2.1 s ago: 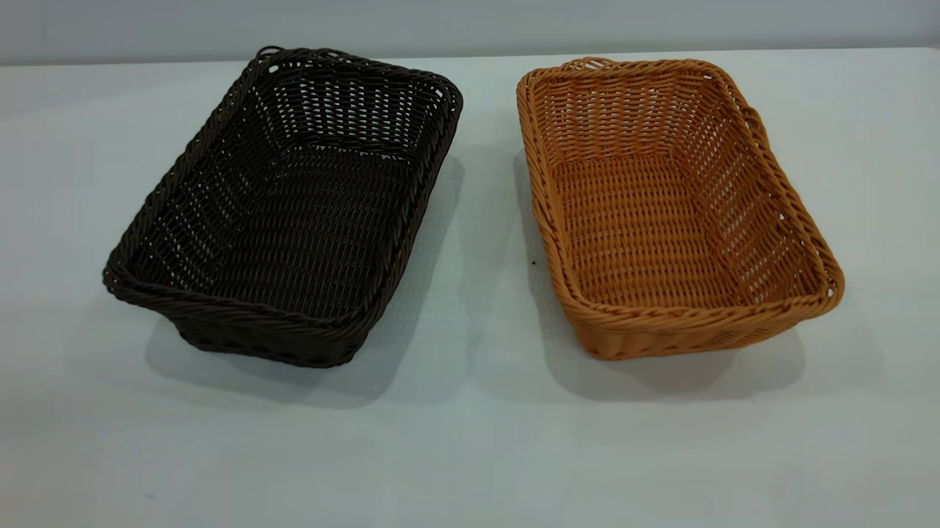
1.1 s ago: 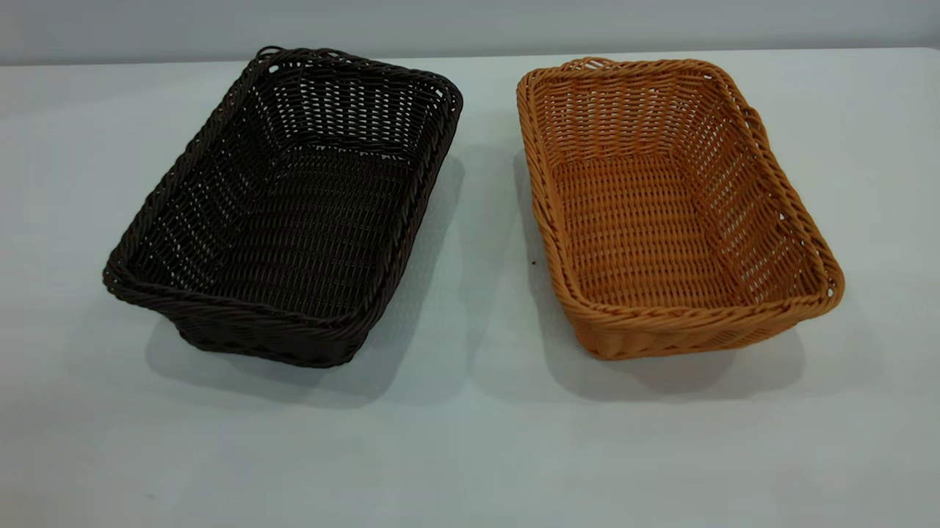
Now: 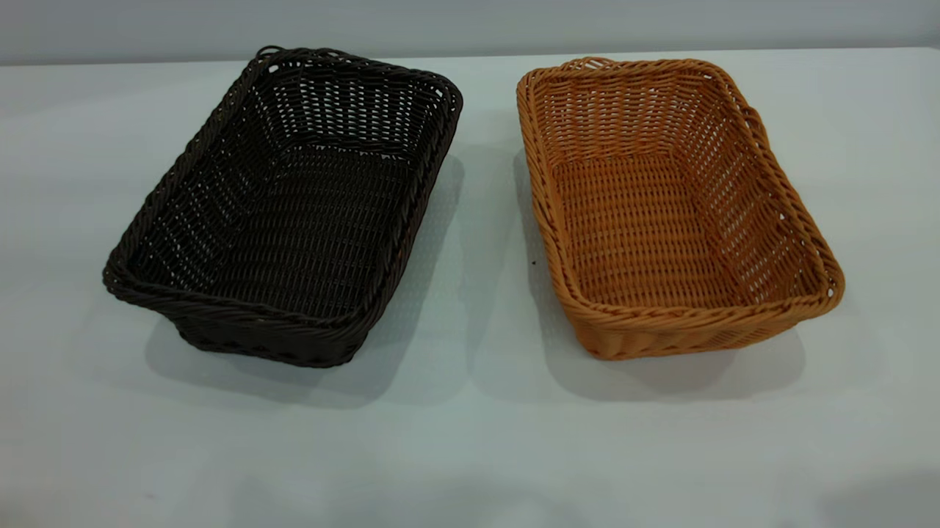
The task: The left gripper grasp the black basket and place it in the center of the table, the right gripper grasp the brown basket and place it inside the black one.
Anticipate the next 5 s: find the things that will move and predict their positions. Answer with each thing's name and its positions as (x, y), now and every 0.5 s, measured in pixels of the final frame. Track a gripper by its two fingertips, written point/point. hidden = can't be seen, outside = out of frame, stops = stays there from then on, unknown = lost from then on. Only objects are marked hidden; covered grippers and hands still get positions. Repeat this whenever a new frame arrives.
black wicker basket: (289, 205) (289, 205) (289, 205) (289, 205) (289, 205) (289, 205) (289, 205) (292, 204) (328, 209) (390, 218) (428, 221)
brown wicker basket: (668, 207) (668, 207) (668, 207) (668, 207) (668, 207) (668, 207) (668, 207) (677, 200) (683, 146) (686, 57) (686, 8)
robot's left gripper: outside outside outside outside outside (67, 66)/(130, 68) (178, 168)/(231, 175) (205, 210)/(230, 214) (219, 208)/(226, 210) (321, 159)/(325, 164) (433, 168)/(433, 175)
robot's right gripper: outside (707, 220)/(772, 306) (626, 261)/(659, 347) (616, 287)/(651, 359) (662, 291)/(692, 357) (655, 327)/(683, 387) (656, 325)/(683, 384) (663, 346)/(677, 375) (689, 289)/(699, 312) (764, 91)/(779, 111) (771, 36)/(789, 55)

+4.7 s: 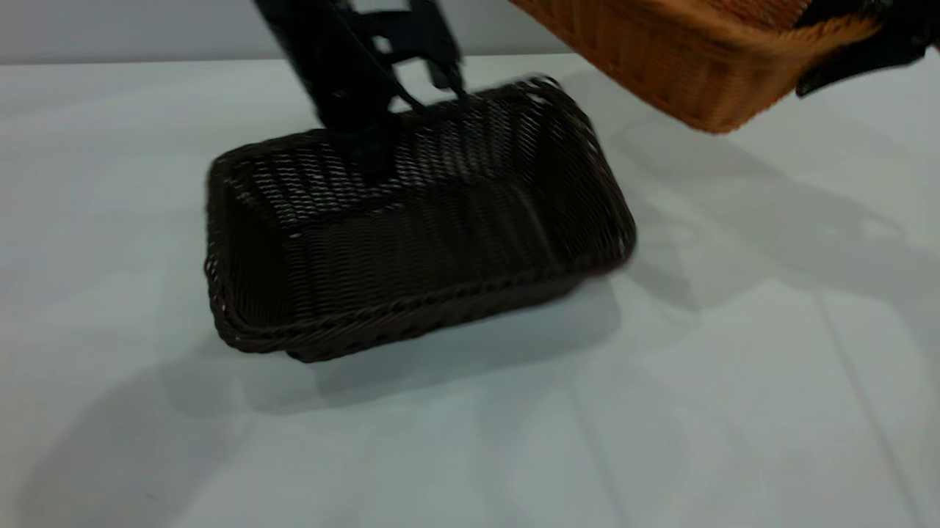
black wicker basket: (417, 221) (437, 220) (444, 217) (448, 213) stops
brown wicker basket: (687, 18) (685, 1) (681, 0) (682, 0) (683, 0) (454, 76) (446, 163) (452, 160) stops
robot's left gripper: (389, 168)/(390, 173) (447, 157)/(447, 164) (461, 149)/(461, 161) (471, 104)/(472, 141) outside outside outside outside outside stops
robot's right gripper: (772, 68)/(790, 86) (773, 38)/(791, 57) (773, 39)/(792, 58) outside (791, 4)/(809, 22) (601, 107)/(621, 114) (599, 188)/(619, 191) (571, 185)/(620, 195) (589, 149)/(643, 162) (606, 7)/(666, 24) outside

